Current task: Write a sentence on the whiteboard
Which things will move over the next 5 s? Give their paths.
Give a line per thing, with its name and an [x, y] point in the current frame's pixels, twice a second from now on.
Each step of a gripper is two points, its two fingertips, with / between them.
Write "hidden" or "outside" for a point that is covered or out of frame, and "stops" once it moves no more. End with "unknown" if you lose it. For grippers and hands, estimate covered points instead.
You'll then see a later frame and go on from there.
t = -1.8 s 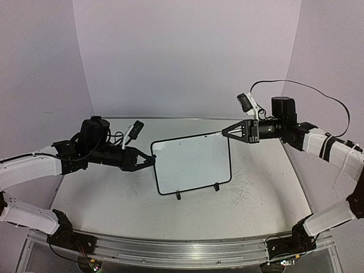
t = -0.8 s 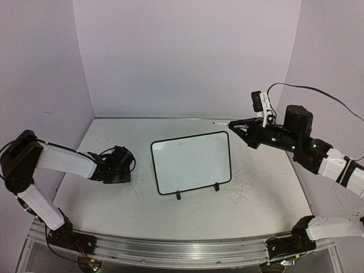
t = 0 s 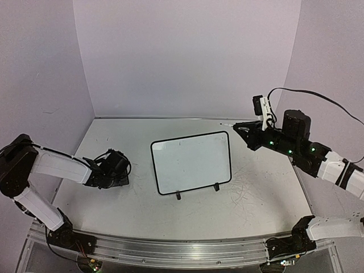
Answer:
white marker: [234, 126] [252, 118] [228, 126] [204, 134] [194, 135] [197, 132] [183, 143] [170, 153] [168, 152] [167, 151] [166, 149]
left gripper: [121, 184]/[117, 180] [127, 164]/[127, 154] [133, 163]/[132, 156] [138, 163]/[137, 158] [143, 163]/[141, 160] [154, 168]/[153, 165] [155, 168]/[154, 165] [157, 169]/[156, 165] stops
right gripper: [233, 127]/[235, 124] [251, 119]/[253, 117] [226, 127]/[228, 123] [201, 134]/[204, 130] [192, 135]/[194, 131] [195, 132]/[197, 128] [180, 143]/[182, 139] [167, 153]/[170, 149] [165, 153]/[167, 149] [164, 151]/[166, 147] [163, 150]/[166, 146]

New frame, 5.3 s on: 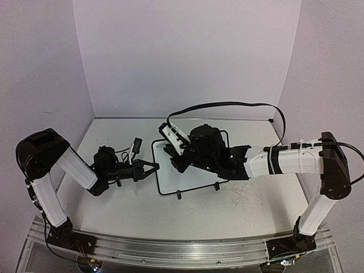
white marker: [166, 148] [166, 149] [165, 150] [165, 150] [164, 150] [164, 150] [164, 150] [164, 153] [164, 156] [164, 158] [164, 154]
right gripper: [163, 149]/[166, 146] [163, 150]/[165, 146] [163, 150]/[165, 147] [163, 151]/[165, 147] [162, 151]/[164, 147] [162, 151]/[164, 147] [162, 151]/[164, 147] [162, 154]/[164, 150] [162, 157]/[164, 153] [162, 159]/[164, 155] [162, 154]/[164, 150]

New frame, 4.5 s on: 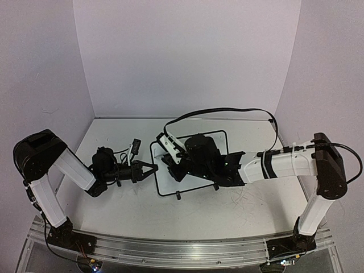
white marker: [164, 158] [164, 153] [164, 150] [164, 150] [164, 151] [164, 151] [164, 152] [165, 154] [166, 155] stops
right gripper: [162, 159]/[164, 155] [162, 154]/[164, 150] [162, 151]/[164, 147] [162, 150]/[164, 147] [161, 151]/[163, 148] [161, 152]/[163, 148] [161, 153]/[163, 149] [162, 154]/[164, 151] [163, 156]/[165, 152] stops

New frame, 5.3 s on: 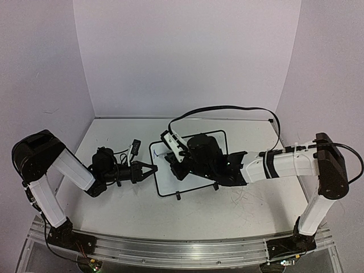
right gripper: [164, 158]/[167, 154] [164, 153]/[167, 149] [165, 151]/[168, 148] [168, 155]/[170, 152] [168, 158]/[170, 155] [168, 157]/[170, 154] [167, 156]/[169, 152] [168, 156]/[170, 152] stops

